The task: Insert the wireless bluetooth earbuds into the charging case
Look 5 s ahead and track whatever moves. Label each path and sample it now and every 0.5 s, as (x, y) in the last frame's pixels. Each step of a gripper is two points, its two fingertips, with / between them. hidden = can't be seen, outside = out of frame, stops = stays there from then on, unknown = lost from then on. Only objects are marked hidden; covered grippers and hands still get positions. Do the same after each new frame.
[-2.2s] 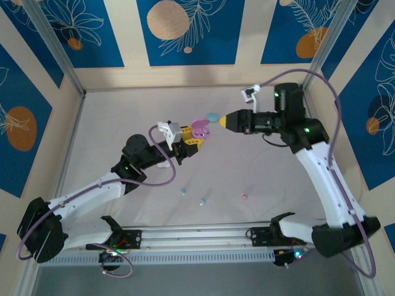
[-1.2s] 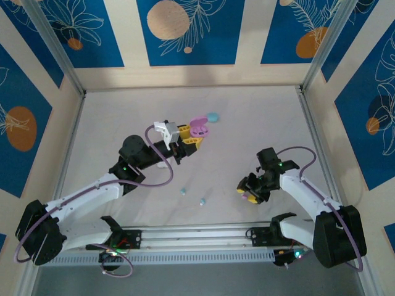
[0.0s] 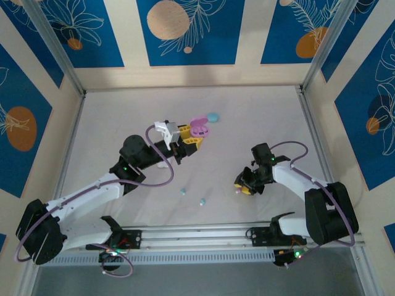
pink charging case: (199, 128) (200, 128) (200, 128) (200, 128) (199, 128) (199, 128) (203, 132) (212, 135) stops
pink earbud: (238, 191) (238, 191) (235, 190) (233, 189) (231, 188) (230, 182) (228, 143) (216, 137) hidden hidden hidden
robot's left gripper: (198, 131)/(202, 137) (198, 131)/(202, 137) (198, 131)/(202, 137) (198, 131)/(202, 137) (198, 130)/(202, 137) (198, 130)/(202, 137) (201, 135)/(205, 141) (210, 137)/(214, 144) stops
robot's right gripper: (237, 186)/(242, 190) (235, 187)/(241, 191) (235, 188)/(239, 190) (231, 185)/(235, 187) (229, 185)/(234, 187) (229, 180)/(232, 182) (228, 141)/(232, 142) (218, 135)/(221, 136) (214, 137)/(217, 138) (213, 136)/(217, 137) (210, 137)/(215, 138)

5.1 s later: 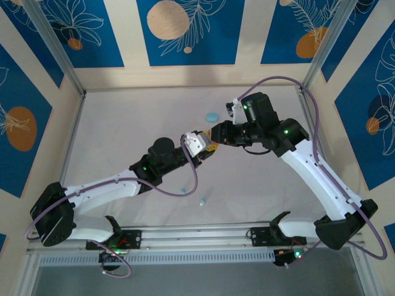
robot's left gripper: (212, 136)/(216, 143) (212, 135)/(217, 142) (213, 136)/(218, 143) (213, 135)/(218, 142) (214, 133)/(218, 139) (214, 131)/(219, 138) (214, 129)/(218, 135) (213, 131)/(218, 138) (212, 129)/(216, 136) stops
robot's right gripper: (210, 136)/(215, 137) (212, 136)/(216, 136) (210, 137)/(216, 137) (209, 137)/(215, 137) (210, 134)/(216, 134) (211, 133)/(217, 133) (215, 132)/(220, 133) (227, 121)/(235, 123) (217, 124)/(222, 131) (216, 128)/(217, 133) (216, 128)/(216, 131)

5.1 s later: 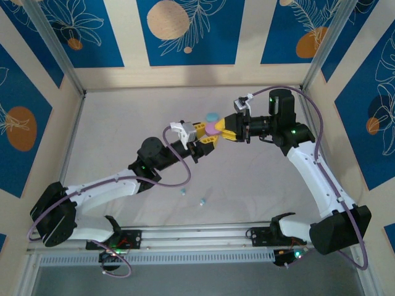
pink charging case: (213, 129) (219, 127) (215, 134) (210, 141) (203, 146) (191, 148) (179, 150) stops
robot's left gripper: (212, 127)/(217, 135) (207, 126)/(219, 142) (175, 118)/(195, 131) (146, 131)/(169, 131) (141, 134)/(163, 133) (138, 136)/(159, 134) (139, 137)/(160, 136) (141, 137)/(162, 136) (142, 136)/(163, 135) (148, 137)/(167, 136) (160, 141)/(177, 138)
robot's right gripper: (216, 128)/(217, 131) (223, 126)/(223, 129) (229, 125)/(231, 128) (218, 135)/(221, 138) (202, 145)/(205, 147) (185, 144)/(189, 146) (179, 148)/(182, 150) (179, 149)/(184, 152) (181, 151)/(188, 156) (198, 137)/(207, 141) (217, 118)/(226, 121)

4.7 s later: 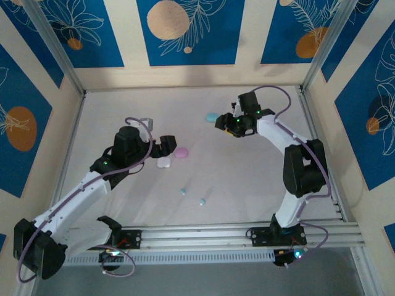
blue charging case: (212, 117) (212, 117) (212, 118) (208, 122) (205, 124) (205, 125) (208, 131) stops
robot's left gripper: (155, 140)/(174, 138) (161, 141)/(178, 139) (164, 143)/(180, 141) (168, 145)/(184, 143) (168, 145)/(184, 142) (168, 145)/(185, 143) (165, 139)/(182, 137) (182, 132)/(194, 132) (196, 134)/(207, 135) (204, 134)/(208, 135) (204, 130)/(206, 129)
robot's right gripper: (216, 127)/(225, 131) (213, 113)/(222, 116) (209, 107)/(217, 110) (203, 119)/(211, 121) (200, 126)/(211, 124) (202, 124)/(209, 122) (205, 131)/(211, 129) (207, 139)/(212, 133) (203, 140)/(207, 133) (202, 143)/(206, 136) (208, 143)/(216, 130)

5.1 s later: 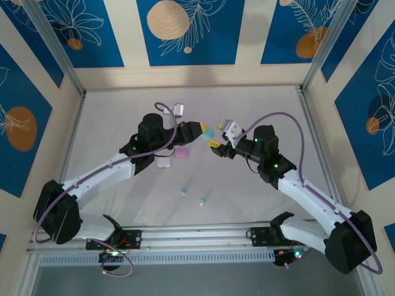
robot's left gripper: (204, 129)/(206, 128) (205, 126)/(207, 124) (206, 126)/(207, 125) (202, 126)/(208, 127) (200, 133)/(204, 146) (204, 135)/(206, 146) (206, 137)/(208, 147) (205, 135)/(208, 149) (206, 138)/(207, 146) stops
robot's right gripper: (209, 141)/(217, 128) (208, 137)/(214, 124) (206, 135)/(212, 125) (212, 136)/(215, 128) (213, 138)/(213, 130) (211, 142)/(209, 134) (208, 141)/(206, 133) (208, 143)/(207, 135) (209, 144)/(207, 135) (211, 138)/(209, 126) (211, 129)/(213, 119)

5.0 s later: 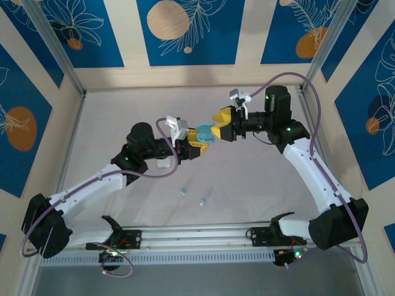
blue charging case: (206, 133) (197, 123) (179, 115) (175, 116) (171, 117) (171, 117) (171, 117) (171, 117) (171, 117) (175, 117) (186, 121)
blue earbud: (183, 192) (183, 192) (183, 192) (183, 192) (183, 192) (183, 192) (183, 193) (182, 193) (185, 189) (198, 165) (210, 144)
robot's left gripper: (205, 137)/(208, 145) (198, 127)/(202, 134) (181, 118)/(186, 125) (177, 119)/(182, 126) (173, 120)/(178, 127) (173, 121)/(178, 127) (173, 121)/(178, 127) (173, 121)/(178, 127) (173, 121)/(178, 127) (176, 121)/(182, 127) (187, 125)/(192, 130)
robot's right gripper: (212, 129)/(213, 119) (224, 115)/(231, 110) (214, 147)/(220, 150) (189, 182)/(195, 183) (180, 189)/(188, 189) (179, 190)/(186, 189) (178, 191)/(183, 190) (179, 192)/(184, 191) (180, 191)/(184, 190) (196, 155)/(199, 156) (210, 135)/(211, 137)

